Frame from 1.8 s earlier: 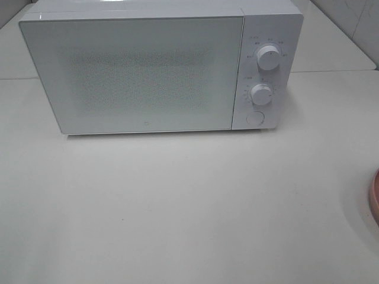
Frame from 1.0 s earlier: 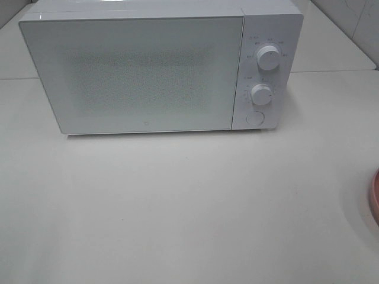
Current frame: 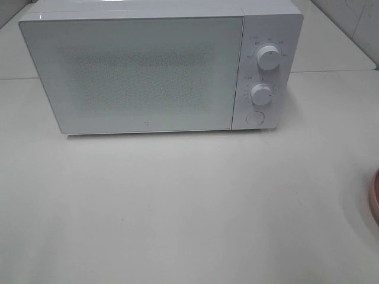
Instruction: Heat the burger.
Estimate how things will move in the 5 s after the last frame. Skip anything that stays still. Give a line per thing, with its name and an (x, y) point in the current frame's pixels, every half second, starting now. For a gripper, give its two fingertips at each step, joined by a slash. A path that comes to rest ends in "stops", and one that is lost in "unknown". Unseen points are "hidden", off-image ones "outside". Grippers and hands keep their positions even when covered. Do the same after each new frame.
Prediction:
black robot gripper: outside outside outside (297, 124)/(300, 124) (276, 125)/(279, 126) (277, 124)/(279, 127) (278, 135)/(280, 139) (275, 144)/(276, 148) (269, 137)/(270, 141) (263, 130)/(265, 133) (258, 122)/(259, 125)

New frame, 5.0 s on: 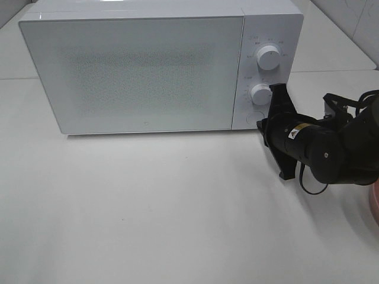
white microwave door: (139, 76) (139, 76) (139, 76) (139, 76) (125, 103) (103, 125) (81, 140) stops
black robot gripper: (258, 122)/(259, 125) (254, 118)/(255, 121) (251, 115)/(252, 118) (250, 115)/(252, 118) (249, 116)/(250, 119) (250, 114)/(251, 118) (251, 113)/(252, 117) (254, 116)/(256, 119) (271, 110)/(272, 114) (312, 154)/(321, 158) (342, 181)/(354, 186)

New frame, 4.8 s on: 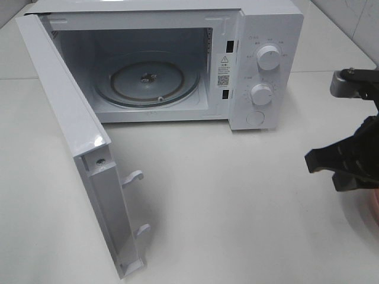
black robot gripper: (338, 180)/(351, 185) (350, 182)/(360, 187) (362, 183)/(370, 190) (372, 186)/(378, 194) (370, 196)/(376, 207) (368, 207)/(374, 220) (371, 209)/(373, 225) (374, 210)/(372, 230) (377, 216)/(376, 227) stops

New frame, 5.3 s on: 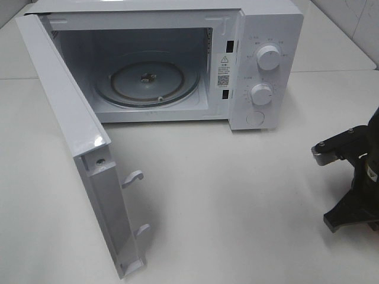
pink plate: hidden hidden hidden hidden hidden (371, 160) (352, 167) (323, 170) (299, 164) (276, 154) (237, 158)
burger: hidden hidden hidden hidden hidden (368, 133) (343, 138) (310, 144) (281, 142) (250, 134) (208, 140)
black robot gripper: (375, 214)/(375, 225) (376, 189)/(375, 198) outside outside (374, 170)/(373, 178) (366, 166)/(365, 175) (356, 164)/(355, 173) (343, 156)/(341, 167) (327, 145)/(325, 158) (301, 134)/(301, 147) (265, 132)/(266, 145)

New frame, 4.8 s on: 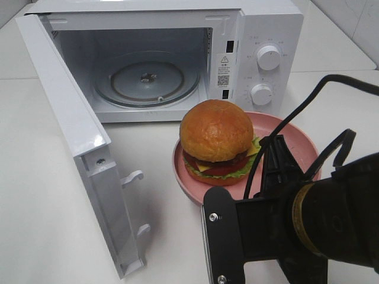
pink plate: (246, 161) (223, 152) (199, 136) (194, 119) (190, 119) (177, 123) (164, 122) (160, 110) (155, 98) (150, 87) (144, 81)
burger: (218, 143) (194, 135) (172, 119) (169, 103) (166, 103) (152, 108) (139, 108) (137, 96) (134, 85) (132, 75) (126, 69)
black robot gripper: (274, 137)/(275, 149) (251, 126)/(254, 138) (237, 108)/(240, 120) (239, 90)/(243, 101) (239, 88)/(242, 99) (221, 91)/(225, 102) (201, 90)/(204, 100) (193, 78)/(196, 87) (185, 65)/(187, 74) (176, 55)/(179, 63) (167, 50)/(168, 58)

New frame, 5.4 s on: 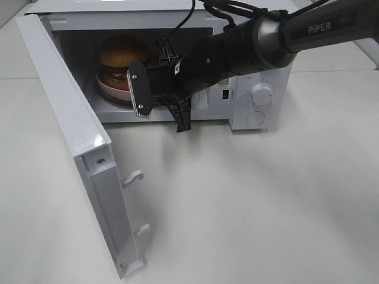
black robot gripper: (163, 46)/(165, 54) (168, 44)/(169, 53) (168, 40)/(170, 71) (185, 41)/(185, 90) (202, 49)/(193, 106) (225, 70)/(204, 119) (261, 89)/(236, 134) (311, 121)/(288, 161) (343, 118)/(315, 160) outside outside

